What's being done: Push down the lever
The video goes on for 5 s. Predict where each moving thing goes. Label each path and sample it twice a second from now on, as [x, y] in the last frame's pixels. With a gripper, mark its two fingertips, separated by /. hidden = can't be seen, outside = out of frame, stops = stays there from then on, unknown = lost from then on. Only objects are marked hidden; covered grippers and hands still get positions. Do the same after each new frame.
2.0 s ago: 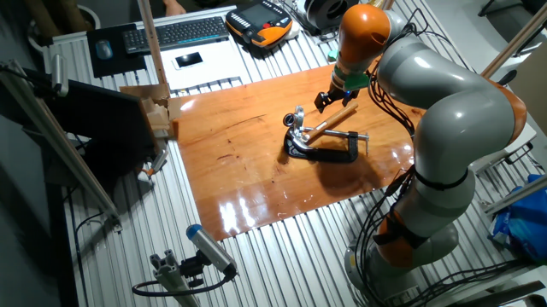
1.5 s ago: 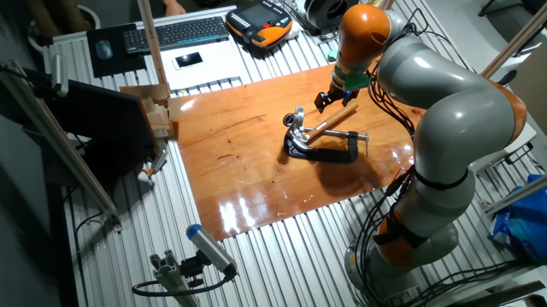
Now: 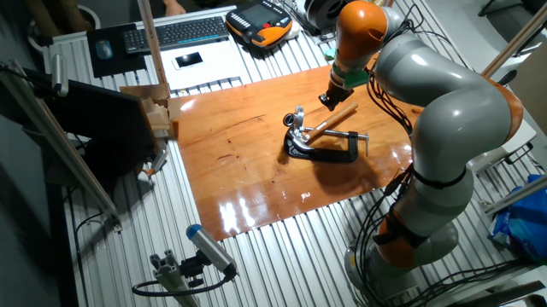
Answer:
gripper: [329, 110]/[329, 110] [327, 110]/[327, 110] [320, 115]/[320, 115] [316, 116]/[316, 116] [309, 120]/[309, 120] [304, 124]/[304, 124] [300, 128]/[300, 128] [295, 130]/[295, 130] stops

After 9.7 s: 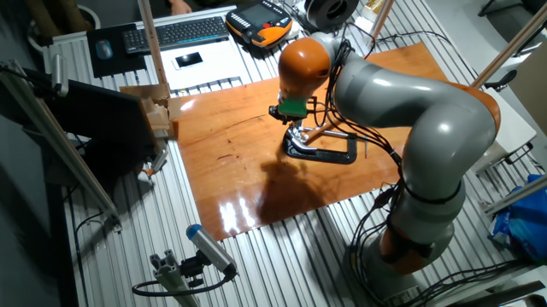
metal lever with black knob: [291, 115] [291, 112] [291, 109] [291, 105] [292, 103] stops
gripper: [284, 122]/[284, 122] [285, 117]/[285, 117] [288, 112]/[288, 112] [288, 106]/[288, 106] [290, 101]/[290, 101] [290, 98]/[290, 98] [284, 98]/[284, 98] [285, 95]/[285, 95] stops

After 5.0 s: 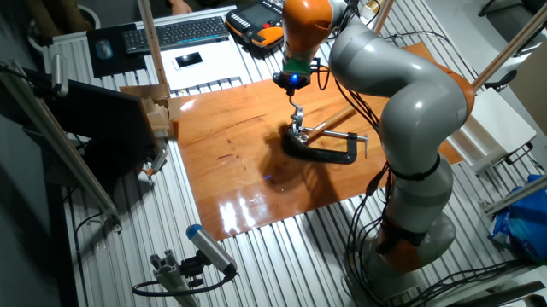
gripper: [288, 92]/[288, 92] [288, 92]/[288, 92] [287, 93]/[287, 93] [287, 93]/[287, 93] [287, 92]/[287, 92] [292, 86]/[292, 86] [292, 84]/[292, 84] [293, 81]/[293, 81] stops

